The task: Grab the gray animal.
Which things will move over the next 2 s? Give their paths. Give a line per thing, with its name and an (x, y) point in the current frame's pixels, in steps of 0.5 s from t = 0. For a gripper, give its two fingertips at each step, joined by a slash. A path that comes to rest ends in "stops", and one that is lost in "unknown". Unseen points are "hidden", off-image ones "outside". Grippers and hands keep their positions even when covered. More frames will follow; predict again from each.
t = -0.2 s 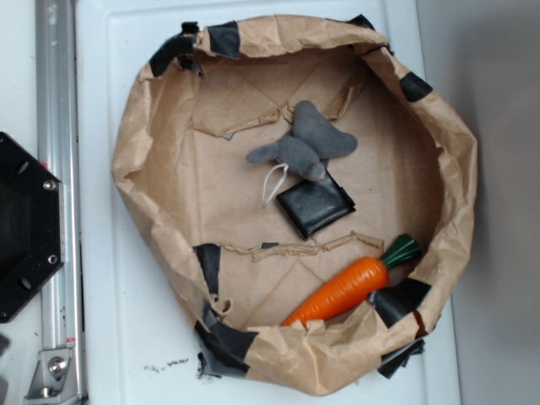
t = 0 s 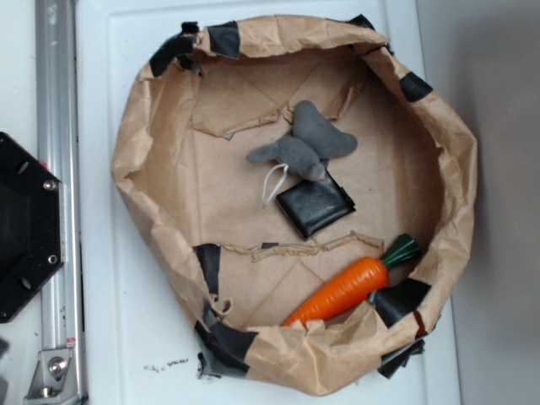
robot's right gripper: outside (69, 122)/(109, 231) (228, 131)/(305, 184) (299, 136)/(368, 172) (327, 138)/(380, 174)

